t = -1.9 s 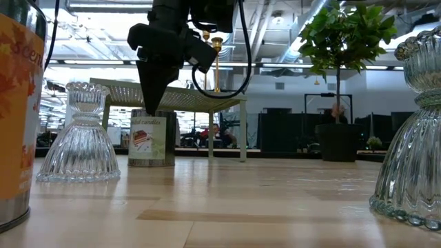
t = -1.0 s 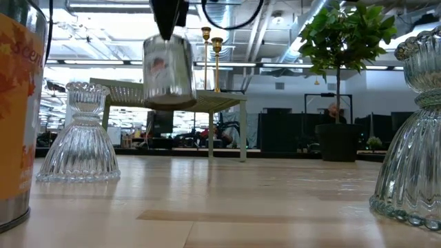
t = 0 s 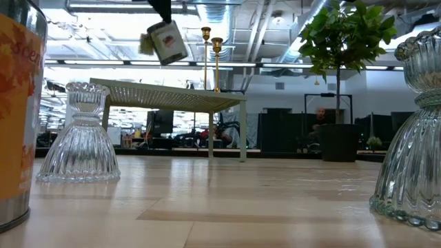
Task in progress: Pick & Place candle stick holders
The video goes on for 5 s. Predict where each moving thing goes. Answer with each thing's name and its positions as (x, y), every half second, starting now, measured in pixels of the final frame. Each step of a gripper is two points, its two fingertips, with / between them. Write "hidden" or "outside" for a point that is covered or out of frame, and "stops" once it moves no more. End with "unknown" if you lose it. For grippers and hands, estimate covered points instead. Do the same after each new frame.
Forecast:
candle tin with green label: (167, 43) (167, 65) (155, 73) (151, 76) (152, 77) (150, 79) (147, 81) stops
left gripper: (168, 24)/(170, 23) (169, 49)/(170, 48) (158, 58)/(160, 57) (155, 62)/(157, 62) (155, 63)/(157, 63) (153, 66)/(154, 65) (151, 69)/(152, 68) (151, 70)/(152, 69) (150, 70)/(152, 70) (144, 63)/(146, 63) (127, 47)/(129, 47)

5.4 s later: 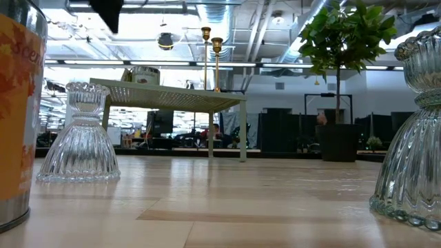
candle tin with green label: (145, 81) (145, 81) (145, 81) (149, 81) (167, 83) (175, 84) stops
left gripper: (114, 34)/(116, 33) (122, 52)/(124, 51) (125, 66)/(127, 66) (132, 72)/(134, 72) (152, 79)/(154, 79) (160, 83)/(162, 82) (163, 85)/(165, 84) outside outside outside outside

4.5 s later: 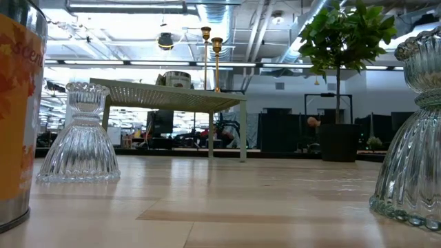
ribbed glass candlestick holder: (81, 134) (81, 134) (81, 134) (81, 134) (81, 134) (81, 134) (81, 134) (92, 127) (103, 119) (146, 70) (176, 35)
left gripper: outside outside outside (81, 6)/(99, 36) (87, 45)/(109, 71) (77, 53)/(106, 80) (65, 91)/(105, 109) (81, 86)/(110, 102) (96, 81)/(116, 95) (135, 43)/(149, 48) (160, 18)/(174, 14)

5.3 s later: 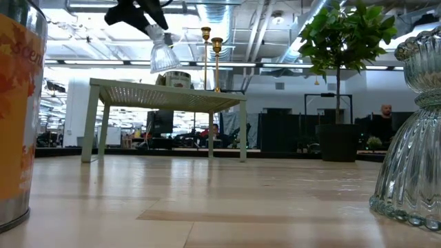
ribbed glass candlestick holder: (162, 50) (141, 59) (141, 76) (147, 80) (147, 82) (146, 82) (144, 82) stops
left gripper: (151, 36)/(166, 30) (135, 44)/(150, 43) (137, 65)/(151, 67) (142, 68)/(157, 70) (142, 72)/(157, 73) (142, 72)/(156, 73) (139, 74)/(156, 75) (147, 70)/(161, 70) (138, 48)/(145, 46) (131, 48)/(135, 46) (136, 72)/(139, 70)

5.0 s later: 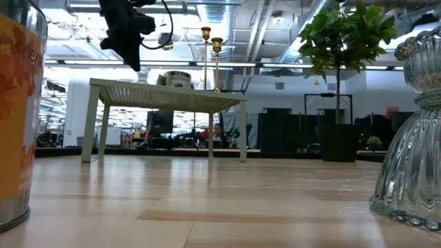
left gripper: (136, 72)/(139, 70) (139, 69)/(142, 68) (142, 66)/(144, 65) (144, 63)/(147, 62) outside outside outside outside outside outside (31, 31)/(67, 55)
right gripper: outside outside outside outside outside outside outside outside outside (359, 40)/(385, 9) (370, 46)/(408, 16)

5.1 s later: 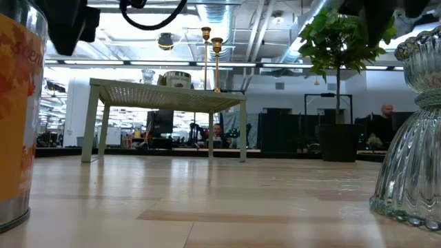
candle tin with orange label: (15, 114) (7, 112) (4, 110) (5, 111) (7, 111) (58, 87) (122, 56) (186, 26) (188, 37) (181, 65) (181, 73)
left gripper: (31, 31)/(67, 55) (14, 40)/(35, 59) (4, 46)/(16, 60) (7, 47)/(17, 60) (10, 49)/(18, 59) (52, 37)/(59, 43) (105, 22)/(111, 24) (157, 7)/(163, 5) (164, 23)/(170, 19) (163, 50)/(167, 48) (163, 59)/(168, 56)
right gripper: (372, 48)/(413, 17) (378, 32)/(397, 19) (381, 23)/(387, 19) (381, 23)/(386, 19) (380, 22)/(385, 19) (379, 22)/(383, 19) (378, 23)/(382, 20) (376, 23)/(381, 21) (374, 22)/(378, 19) stops

